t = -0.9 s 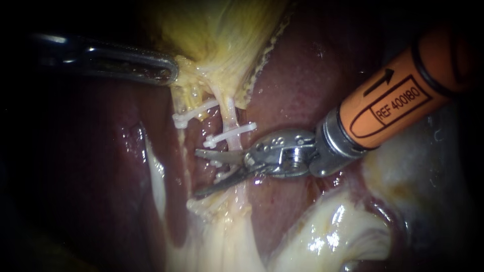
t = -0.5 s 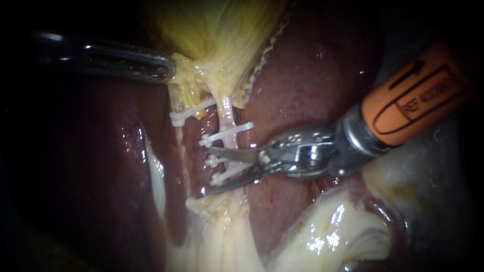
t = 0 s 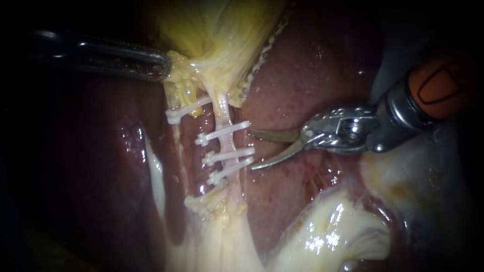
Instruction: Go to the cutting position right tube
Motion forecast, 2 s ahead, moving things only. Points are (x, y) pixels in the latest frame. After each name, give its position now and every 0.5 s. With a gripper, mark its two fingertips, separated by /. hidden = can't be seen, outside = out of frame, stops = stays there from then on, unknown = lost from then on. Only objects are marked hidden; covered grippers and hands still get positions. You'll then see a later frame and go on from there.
pale tube with three white clips: (227, 146) (226, 146) (224, 146) (217, 148) (212, 147)
right gripper: (248, 132)/(250, 168) (237, 128)/(228, 156) (212, 136)/(202, 162) (182, 142)/(180, 168) (168, 141)/(170, 170)

